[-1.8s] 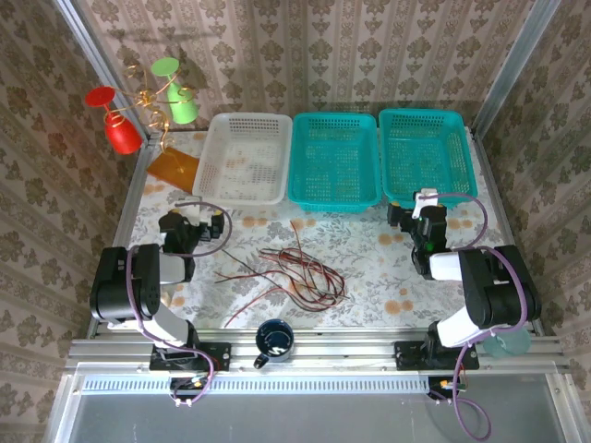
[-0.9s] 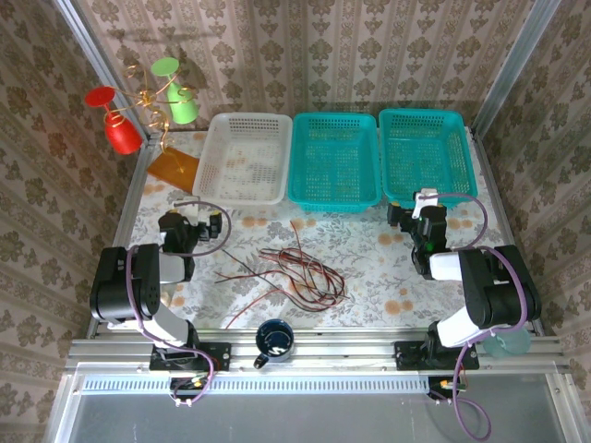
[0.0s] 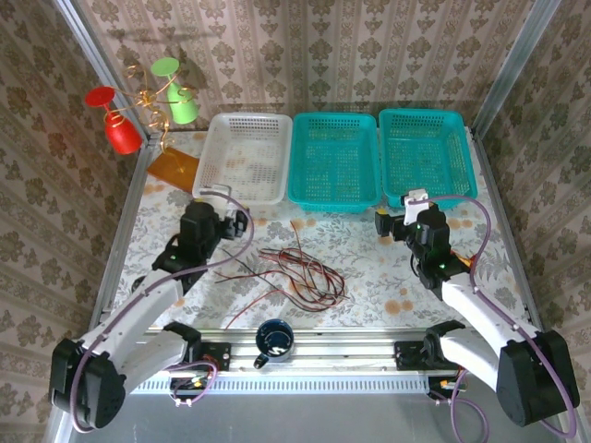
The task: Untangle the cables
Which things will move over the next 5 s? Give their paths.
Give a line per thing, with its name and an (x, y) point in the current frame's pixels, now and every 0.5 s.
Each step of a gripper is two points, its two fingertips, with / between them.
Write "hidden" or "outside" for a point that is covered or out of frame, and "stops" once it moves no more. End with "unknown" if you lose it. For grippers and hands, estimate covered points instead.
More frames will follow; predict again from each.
red cable: (284, 286) (284, 286) (284, 286) (287, 286) (289, 285) (294, 270) (298, 251) (302, 235) (303, 224) (308, 196) (307, 182)
black cable: (282, 284) (282, 284) (282, 284) (284, 283) (286, 281) (289, 266) (293, 248) (296, 235) (298, 230) (302, 223) (304, 217)
red cable: (284, 280) (284, 280) (284, 280) (287, 279) (290, 278) (290, 269) (289, 258) (289, 251) (290, 250) (293, 252) (296, 254)
black cable: (286, 279) (286, 279) (286, 279) (289, 278) (291, 278) (291, 269) (289, 258) (289, 251) (290, 250) (293, 252) (295, 254)
bundle of red and black cables: (306, 275) (306, 275) (306, 275) (307, 275) (308, 274) (310, 266) (311, 255) (313, 248) (314, 247) (317, 247) (319, 249)
robot's left gripper: (209, 201)/(241, 207) (249, 265)/(271, 273) (248, 291)/(270, 295) (254, 292)/(266, 295) (267, 287)/(267, 287) (289, 241)/(289, 241) (286, 216)/(286, 216) (295, 204)/(295, 204) (289, 192)/(304, 208) (233, 169)/(259, 182) (241, 194)/(264, 198)
robot's right gripper: (383, 209)/(417, 203) (375, 213)/(407, 206) (373, 214)/(406, 206) (369, 212)/(401, 204) (371, 212)/(404, 203) (370, 220)/(403, 210) (350, 230)/(375, 212) (310, 223)/(322, 207) (304, 204)/(304, 203) (319, 187)/(319, 187) (325, 147)/(326, 147)

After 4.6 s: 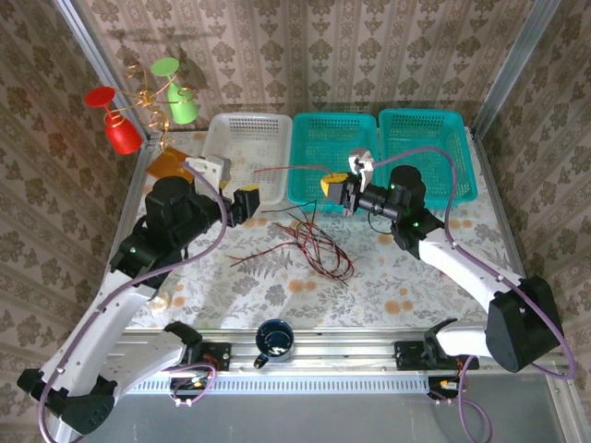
red cable: (309, 189) (306, 180) (303, 170) (300, 166) (298, 169) (295, 172) (294, 174) (294, 173) (299, 172) (373, 160) (434, 143)
black cable: (303, 221) (305, 216) (306, 211) (307, 208) (307, 210) (307, 211) (307, 212) (307, 212) (309, 200) (272, 191) (244, 184)
robot's left gripper: (231, 177)/(256, 187) (246, 193)/(267, 194) (272, 173)/(285, 171) (300, 174)/(307, 169) (308, 175)/(313, 170) (303, 178)/(309, 172) (300, 189)/(307, 182) (309, 185)/(311, 178) (307, 174)/(307, 173) (271, 145)/(271, 145) (230, 151)/(230, 151)
robot's right gripper: (322, 181)/(322, 181) (326, 141)/(326, 141) (320, 141)/(320, 140) (305, 150)/(305, 149) (301, 151)/(301, 151) (303, 159)/(303, 158) (303, 157)/(304, 156) (304, 155)/(304, 154) (315, 156)/(315, 155) (391, 142)/(392, 141) (457, 149)/(458, 149)

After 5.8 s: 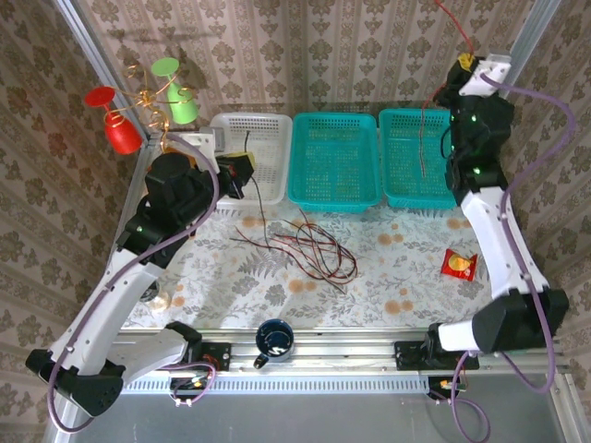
red cable: (443, 83) (421, 124) (419, 166) (422, 171) stops
black cable: (258, 192) (270, 197) (281, 201) (291, 200) (303, 176) (321, 152) (331, 164) (332, 169) (329, 172) stops
robot's left gripper: (251, 155)/(251, 155) (269, 166)/(270, 166) (281, 167)/(281, 167) (291, 168)/(291, 168) (300, 146)/(301, 147) (322, 86)/(322, 86) (344, 123)/(344, 123) (341, 166)/(341, 166) (332, 176)/(347, 178) (326, 140)/(346, 145) (285, 193)/(304, 197)
robot's right gripper: (466, 56)/(467, 56) (436, 117)/(436, 117) (428, 165)/(429, 165) (413, 175)/(436, 179) (411, 161)/(443, 173) (402, 172)/(431, 189) (406, 168)/(433, 186) (406, 169)/(432, 187) (406, 171)/(432, 189) (389, 203)/(416, 217) (340, 255)/(362, 255)

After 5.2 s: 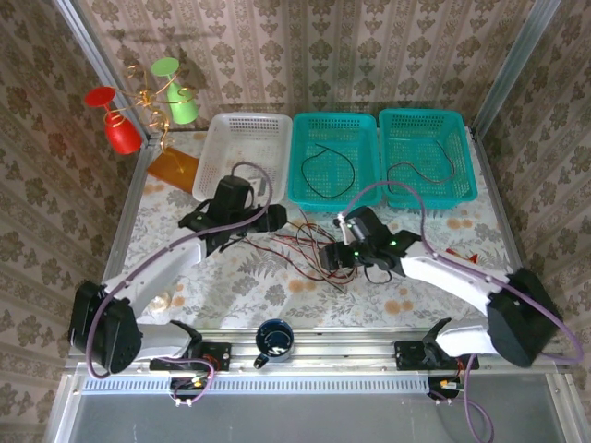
red cable: (297, 260) (297, 260) (297, 260) (298, 254) (304, 226) (311, 214) (317, 213) (322, 212) (322, 212) (323, 212) (325, 217)
black cable: (295, 260) (295, 260) (295, 260) (297, 254) (302, 226) (309, 213) (316, 212) (321, 211) (321, 211) (323, 211) (325, 216)
robot's left gripper: (266, 215)/(284, 214) (242, 232)/(257, 224) (232, 231)/(246, 223) (225, 219)/(240, 210) (229, 186)/(243, 178) (245, 161)/(254, 156) (276, 159)/(285, 154) (285, 150)/(291, 144) (288, 145)/(290, 143) (291, 144)/(291, 144) (298, 147)/(298, 147)
robot's right gripper: (322, 258)/(342, 253) (281, 261)/(294, 252) (280, 269)/(287, 265) (285, 260)/(286, 259) (301, 232)/(301, 231) (319, 216)/(320, 215) (320, 212)/(321, 212) (320, 211)/(321, 210) (320, 212)/(321, 211) (320, 214)/(321, 213) (327, 203)/(344, 196)

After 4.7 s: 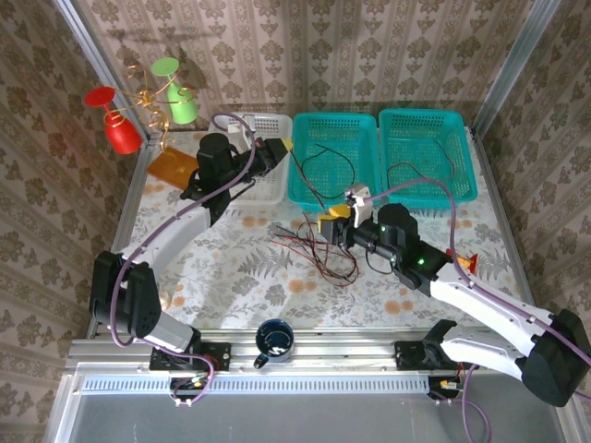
red cable: (323, 212) (327, 220) (332, 222) (327, 225) (317, 227) (303, 233) (292, 232) (293, 230) (299, 215) (320, 183) (351, 153)
black cable: (323, 211) (327, 220) (332, 222) (327, 225) (317, 227) (303, 233) (292, 232) (292, 231) (296, 218) (302, 180) (291, 150)
robot's left gripper: (291, 144)/(291, 144) (311, 155)/(311, 155) (323, 160)/(323, 160) (323, 152)/(323, 152) (317, 166)/(317, 167) (301, 190)/(301, 190) (297, 194)/(297, 195) (297, 194)/(297, 195) (288, 171)/(288, 172) (268, 138)/(268, 138) (231, 122)/(231, 122)
robot's right gripper: (319, 216)/(331, 209) (327, 184)/(340, 180) (329, 146)/(335, 152) (337, 153)/(342, 161) (348, 160)/(354, 162) (336, 188)/(343, 177) (306, 195)/(310, 179) (294, 184)/(295, 176) (317, 160)/(317, 159) (372, 133)/(373, 133) (414, 125)/(415, 125)

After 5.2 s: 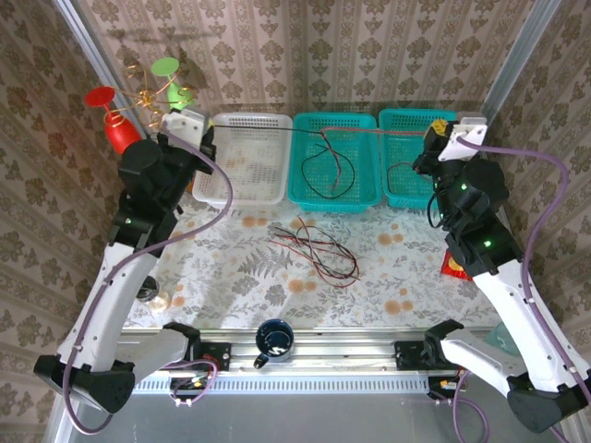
red cable: (364, 140) (382, 161) (398, 182) (418, 201) (435, 209) (443, 166) (454, 126) (444, 128) (426, 153) (415, 168) (415, 169)
black cable: (287, 138) (273, 160) (262, 183) (250, 210) (240, 226) (263, 215) (276, 215) stops
robot's left gripper: (206, 119)/(207, 119) (169, 147)/(170, 147) (146, 171)/(146, 171) (139, 192)/(139, 192) (188, 187)/(188, 187) (246, 169)/(247, 169) (264, 174)/(264, 174) (264, 180)/(264, 180) stops
robot's right gripper: (439, 122)/(440, 122) (501, 133)/(503, 134) (538, 166)/(539, 167) (553, 189)/(554, 189) (534, 176)/(535, 177) (521, 80)/(522, 81) (541, 3)/(542, 3) outside (429, 139)/(430, 139) (427, 170)/(427, 170) (419, 171)/(436, 177)

